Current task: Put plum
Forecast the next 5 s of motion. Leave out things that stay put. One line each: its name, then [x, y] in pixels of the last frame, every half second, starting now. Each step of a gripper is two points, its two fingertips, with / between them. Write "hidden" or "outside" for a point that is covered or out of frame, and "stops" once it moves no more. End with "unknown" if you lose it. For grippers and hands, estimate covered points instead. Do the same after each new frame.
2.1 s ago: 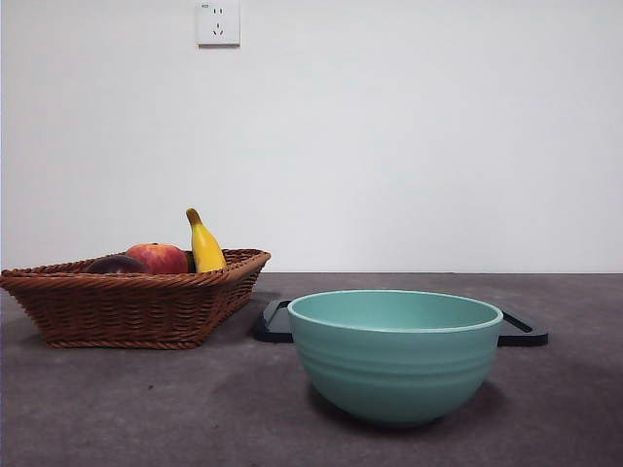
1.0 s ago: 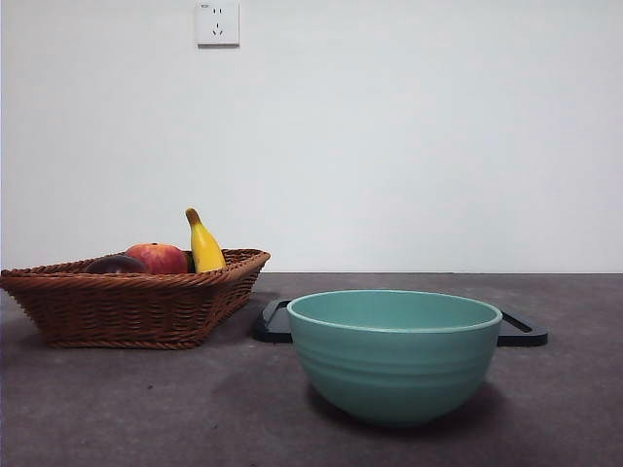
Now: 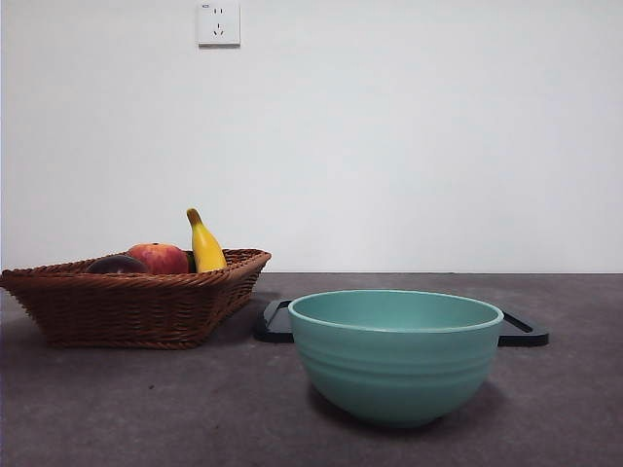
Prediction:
dark red plum: [117, 284] [117, 284] [117, 284] [117, 284] [117, 284] [117, 284] [117, 284] [116, 287] [118, 267] [213, 145] [342, 179]
left gripper: outside outside [6, 88]/[80, 26] [32, 139]/[106, 94] [78, 228]/[150, 212] [85, 271]/[160, 268] [84, 283]/[159, 283] [90, 283]/[147, 284] [93, 258]/[145, 261] [181, 147]/[233, 130] [304, 182]/[365, 162]

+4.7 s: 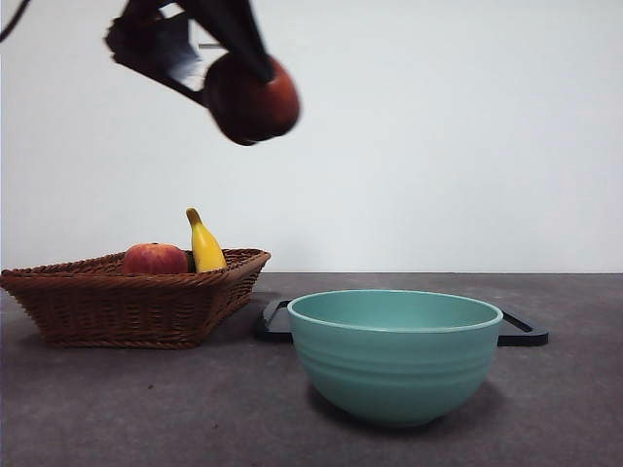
dark red plum: [251, 98] [380, 215] [385, 294] [387, 343] [386, 343] [386, 343] [386, 343] [386, 343] [386, 343] [386, 343] [383, 314]
teal bowl: [395, 356] [395, 356] [394, 357] [393, 358] [393, 358] [393, 358] [393, 358] [393, 358] [393, 358] [393, 358] [389, 328]
left gripper: [216, 105]/[269, 80] [341, 216]/[405, 198] [347, 287]/[411, 289] [353, 296]/[420, 301] [286, 155]/[350, 135] [136, 61]/[186, 3] [76, 101]/[113, 3] [66, 109]/[99, 2] [70, 107]/[102, 2] stops
right gripper: outside outside outside outside outside outside outside [491, 185]/[566, 240] [448, 275]/[513, 303] [441, 320]/[462, 326] [437, 297]/[449, 300]

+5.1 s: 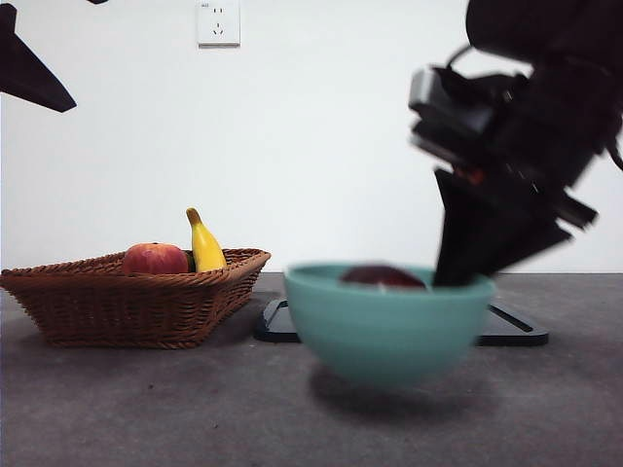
dark red plum: [383, 310] [385, 291] [386, 278] [384, 286] stops
teal bowl: [388, 324] [389, 302] [389, 286] [386, 295] stops
left gripper: [71, 107]/[102, 2] [71, 107]/[102, 2] [71, 107]/[102, 2] [71, 107]/[102, 2] [71, 107]/[102, 2] [71, 107]/[102, 2] [71, 107]/[102, 2] [103, 92]/[139, 0] [221, 80]/[272, 17] [310, 159]/[367, 121] [349, 233]/[408, 214]
right gripper: [436, 293]/[448, 296] [432, 280]/[442, 283] [427, 272]/[439, 275] [426, 226]/[455, 236] [485, 56]/[517, 76] [552, 28]/[584, 62] [579, 49]/[607, 89] stops

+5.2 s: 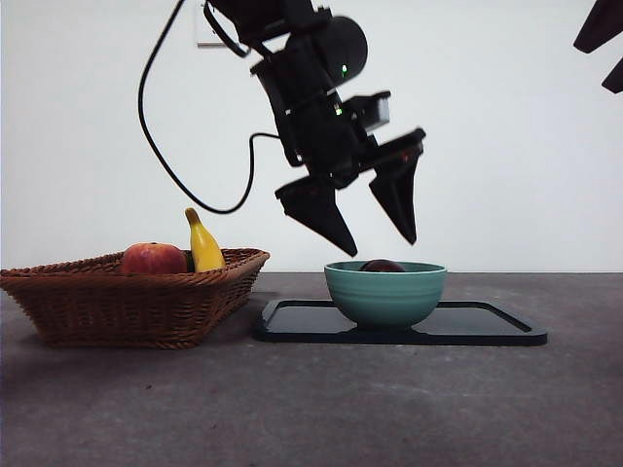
dark red plum: [384, 286] [384, 286] [384, 286] [381, 284] [386, 282] [384, 244] [322, 124] [186, 11] [144, 99] [138, 242] [136, 284]
left gripper: [354, 255]/[413, 242] [359, 280]/[418, 273] [360, 281]/[417, 275] [355, 285]/[410, 283] [364, 280]/[408, 280] [360, 243]/[402, 237] [300, 128]/[338, 112] [157, 10]/[200, 7] [114, 95]/[162, 80] [110, 237]/[157, 232] [110, 277]/[159, 280]

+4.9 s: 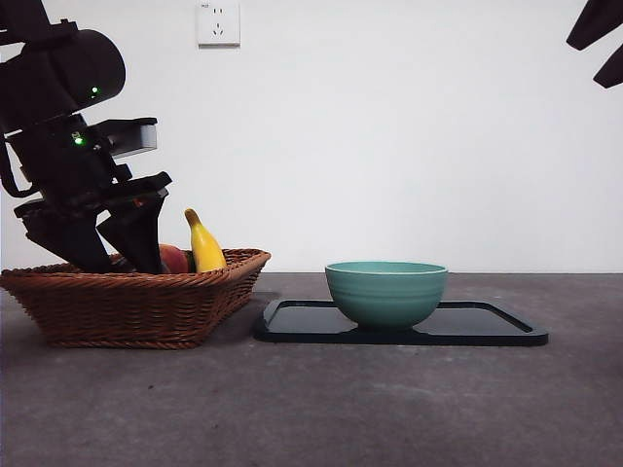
teal bowl: [386, 295] [386, 295] [386, 295] [386, 295] [386, 295] [386, 295] [386, 295] [386, 295] [385, 284] [402, 156] [429, 137]
left gripper: [111, 279]/[159, 282] [105, 261]/[162, 259] [102, 147]/[157, 116] [73, 75]/[119, 18] [67, 62]/[112, 0] [67, 62]/[112, 0] [67, 62]/[112, 0] [67, 62]/[112, 0] [67, 62]/[112, 0] [62, 64]/[107, 0] [60, 65]/[105, 0]
right gripper: [572, 46]/[600, 84] [572, 46]/[600, 84] [566, 42]/[593, 79] [566, 42]/[593, 79] [564, 48]/[595, 81] [490, 79]/[529, 106] [436, 194]/[476, 208] [413, 266]/[450, 277] [427, 272]/[435, 273] [448, 142]/[457, 146] [483, 119]/[498, 123]

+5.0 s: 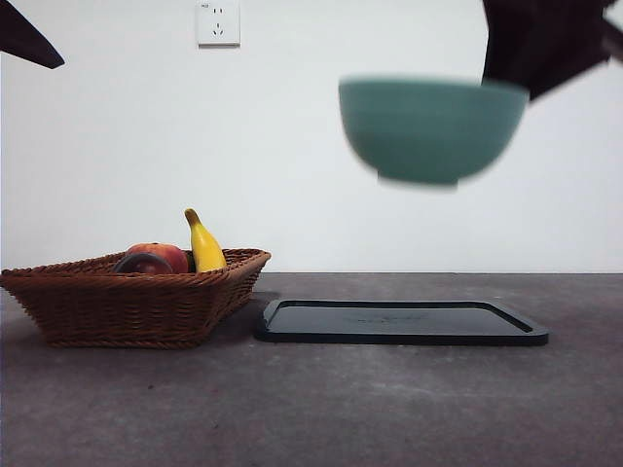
teal bowl: [430, 130] [406, 289] [398, 343] [393, 351] [390, 356] stops
left gripper: [60, 65]/[105, 0] [60, 65]/[105, 0] [60, 65]/[105, 0] [60, 65]/[105, 0] [60, 65]/[105, 0] [60, 65]/[105, 0] [60, 65]/[105, 0] [68, 44]/[94, 7] [75, 24]/[83, 14] [75, 24]/[83, 14] outside
right gripper: [484, 113]/[499, 117] [455, 268]/[470, 273] [446, 304]/[467, 309] [435, 280]/[476, 288] [435, 168]/[487, 184] [507, 27]/[546, 49] [553, 0]/[585, 22] [564, 0]/[582, 11] [572, 0]/[578, 0] outside outside

